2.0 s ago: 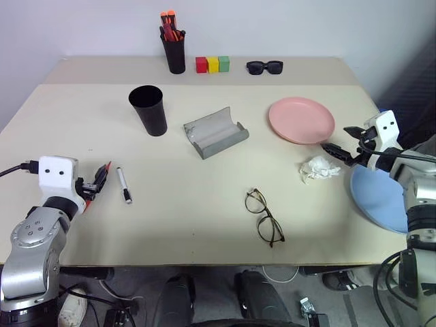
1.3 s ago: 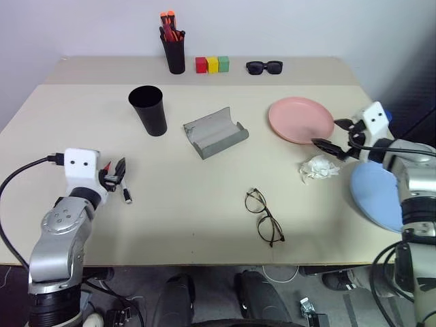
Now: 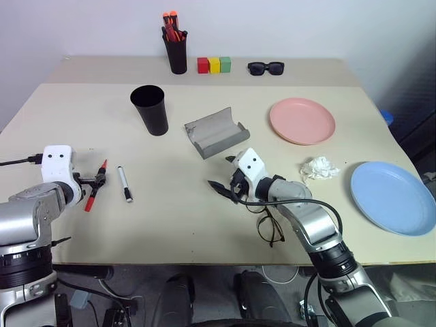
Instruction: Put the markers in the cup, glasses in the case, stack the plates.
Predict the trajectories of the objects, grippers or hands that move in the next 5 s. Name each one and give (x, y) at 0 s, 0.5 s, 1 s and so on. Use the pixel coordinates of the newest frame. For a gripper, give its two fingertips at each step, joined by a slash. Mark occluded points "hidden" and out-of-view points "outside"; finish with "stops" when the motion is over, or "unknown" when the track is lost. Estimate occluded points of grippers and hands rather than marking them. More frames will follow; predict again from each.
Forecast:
red marker: (96, 186) (96, 186) (69, 111) (118, 48) (140, 66) (146, 74) hidden (156, 104) (156, 104) (157, 103) (163, 102)
white marker with black cap: (125, 185) (125, 185) (125, 185) hidden hidden hidden hidden (125, 185) hidden hidden (130, 42)
left gripper: (85, 178)/(103, 170) (95, 177)/(102, 172) (63, 95)/(68, 94) (112, 34)/(118, 33) (135, 54)/(140, 54) (131, 63)/(152, 62) (106, 87)/(148, 80) (90, 134)/(127, 123) (114, 170)/(132, 167) (101, 113)/(107, 112) (127, 41)/(133, 40)
right gripper: (207, 181)/(225, 157) (204, 180)/(223, 157) (212, 139)/(236, 116) (214, 134)/(239, 114) (217, 127)/(245, 110) (216, 129)/(243, 113) (217, 139)/(242, 119) (221, 161)/(240, 135) (227, 177)/(240, 149) (219, 164)/(237, 141) (205, 141)/(231, 125)

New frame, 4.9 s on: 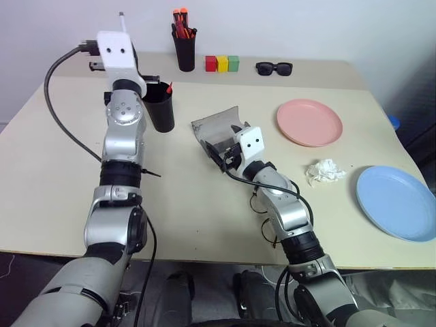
white marker with black cap: (127, 37) (144, 59) hidden hidden hidden hidden hidden hidden hidden hidden hidden
grey glasses case: (223, 131) (223, 131) (223, 131) (223, 131) (223, 132) (220, 147) (217, 161) (217, 163) (216, 163) (215, 163) (212, 162)
round-framed eyeglasses: (268, 218) (268, 218) (268, 218) (268, 218) (268, 218) (268, 218) (268, 218) (268, 218) (270, 214) (277, 195) (219, 149)
left gripper: (123, 37)/(129, 36) (140, 57)/(146, 56) (126, 55)/(156, 53) (198, 114)/(212, 121) (227, 140)/(232, 145) (219, 161)/(224, 165) (213, 172)/(217, 180) (214, 166)/(217, 183) (208, 187)/(212, 206) (198, 181)/(203, 198) (173, 169)/(183, 183)
right gripper: (205, 141)/(231, 125) (207, 140)/(234, 123) (203, 140)/(231, 124) (250, 159)/(272, 137) (279, 177)/(302, 156) (283, 186)/(306, 165) (276, 197)/(298, 177) (266, 213)/(286, 197) (265, 212)/(281, 201) (275, 191)/(281, 187) (217, 145)/(221, 142)

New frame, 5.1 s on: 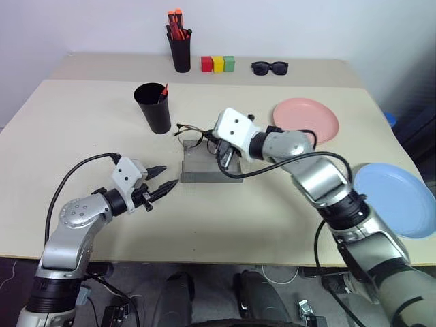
grey glasses case: (211, 162) (213, 163) (215, 164) (217, 164) (219, 164) (218, 172) (218, 178) stops
round-framed eyeglasses: (204, 138) (215, 165) (216, 165) (218, 166) (220, 167) (219, 171) hidden hidden hidden hidden hidden
pink plate: (306, 121) (302, 121) (304, 121) (306, 122) (309, 123) (309, 123) (309, 123) (309, 123) (362, 125) (414, 150) (403, 190)
left gripper: (167, 167)/(178, 180) (144, 171)/(159, 182) (163, 158)/(175, 167) (187, 145)/(195, 152) (211, 133)/(215, 136) (206, 149)/(211, 153) (210, 163)/(214, 167) (204, 152)/(208, 155) (223, 157)/(226, 161) (241, 161)/(244, 165) (244, 166)/(247, 169)
right gripper: (202, 134)/(206, 131) (214, 163)/(217, 160) (227, 166)/(236, 159) (244, 171)/(259, 158) (261, 175)/(282, 157) (263, 171)/(285, 154) (274, 149)/(294, 135) (294, 132)/(300, 125) (344, 145)/(349, 139) (391, 178)/(395, 173) (358, 197)/(368, 187)

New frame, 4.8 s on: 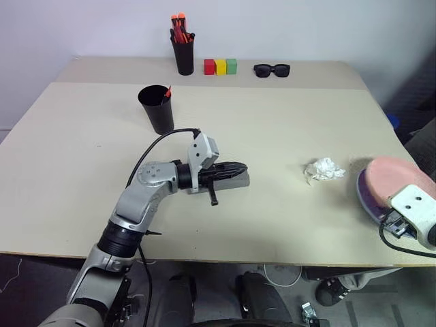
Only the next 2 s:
pink plate: (405, 188) (401, 193) (401, 194) (396, 192) (392, 190)
left gripper: (245, 164)/(247, 168) (243, 168)/(246, 170) (240, 170)/(243, 173) (218, 162)/(221, 165) (196, 155)/(199, 157)
right gripper: (386, 206)/(390, 200) (317, 184)/(335, 167) (322, 177)/(330, 172) (323, 168)/(342, 155) (323, 159)/(354, 139)

